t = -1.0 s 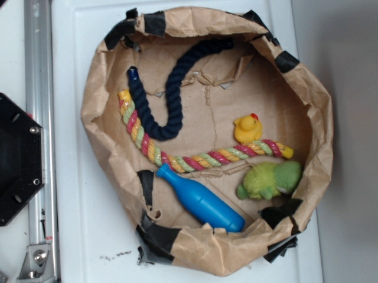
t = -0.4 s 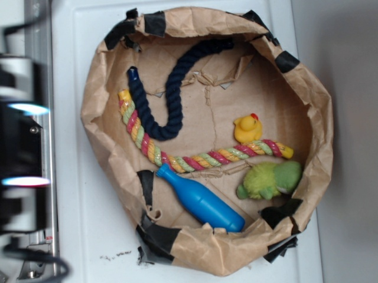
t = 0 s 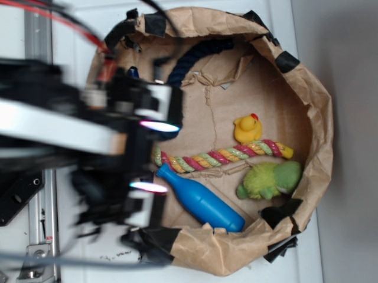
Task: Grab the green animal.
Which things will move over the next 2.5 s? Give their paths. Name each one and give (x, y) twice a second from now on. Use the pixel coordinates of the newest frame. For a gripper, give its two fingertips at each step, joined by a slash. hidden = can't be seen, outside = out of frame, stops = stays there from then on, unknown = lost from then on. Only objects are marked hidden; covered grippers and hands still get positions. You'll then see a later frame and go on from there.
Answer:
green plush animal: (270, 180) (270, 180) (273, 185) (255, 179) (219, 162) (190, 147)
black robot gripper: (162, 127)/(151, 187) (233, 130)/(222, 178) (280, 160)/(269, 201) (266, 159)/(257, 196) (234, 143)/(224, 181) (208, 130)/(197, 169)

